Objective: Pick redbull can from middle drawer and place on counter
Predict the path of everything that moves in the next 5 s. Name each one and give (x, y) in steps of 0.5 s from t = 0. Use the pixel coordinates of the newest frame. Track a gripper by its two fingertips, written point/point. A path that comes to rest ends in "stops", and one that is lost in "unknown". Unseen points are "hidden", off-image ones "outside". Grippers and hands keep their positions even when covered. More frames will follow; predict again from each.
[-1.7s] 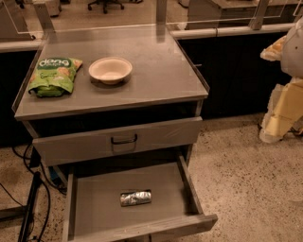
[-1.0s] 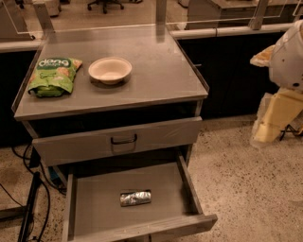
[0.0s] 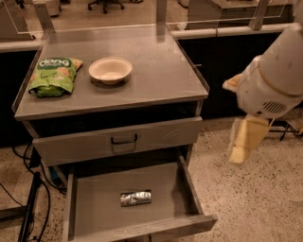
robot gripper: (235, 162)/(226, 86) (211, 183)/(200, 112) (197, 195)/(188, 128) (187, 203)/(181, 139) (179, 206)/(176, 145) (173, 209)/(172, 152) (160, 214)/(162, 163) (149, 216)/(154, 171) (145, 214)/(151, 172) (139, 212)/(147, 174) (137, 212)/(146, 177)

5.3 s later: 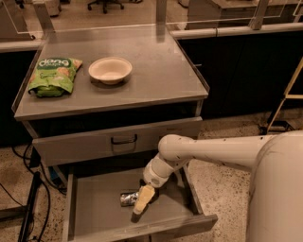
redbull can: (136, 198) (136, 198) (136, 198) (136, 198) (136, 198) (135, 200) (134, 204) (135, 203) (135, 201) (136, 197) (139, 190)
robot gripper: (137, 212)/(146, 177) (134, 213)/(143, 180) (133, 215)/(142, 183) (135, 219)/(144, 187) (136, 221)/(145, 190) (137, 218)/(145, 192) (137, 211)/(142, 197) (138, 209)/(142, 196) (139, 208)/(143, 195) (140, 204)/(144, 192) (143, 198)/(147, 185)

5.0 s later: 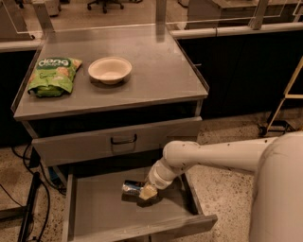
redbull can: (139, 190) (142, 188) (151, 186) (160, 180) (165, 170) (169, 162) (168, 160) (170, 147) (172, 136) (171, 132) (177, 120)
robot gripper: (143, 198)/(147, 185) (146, 196)/(150, 183) (155, 195)/(159, 181) (164, 190)/(169, 174) (168, 181)/(173, 164) (172, 173)/(177, 157) (171, 171)/(176, 155) (172, 158)/(178, 141) (174, 147)/(179, 129) (174, 143)/(179, 124) (180, 132)/(186, 112)

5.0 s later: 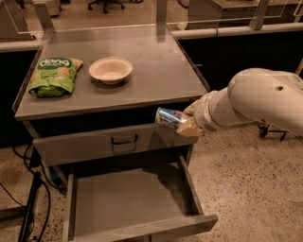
redbull can: (177, 120) (180, 111) (180, 103) (178, 86) (176, 76) (174, 67) (173, 66) (173, 71) (173, 77) stops
robot gripper: (180, 132)/(186, 112) (183, 124)/(189, 104) (182, 115)/(188, 94) (181, 100)/(188, 78) (179, 89)/(186, 68) (177, 79)/(183, 60) (175, 76)/(180, 60) (175, 80)/(180, 65) (175, 85)/(180, 69) stops

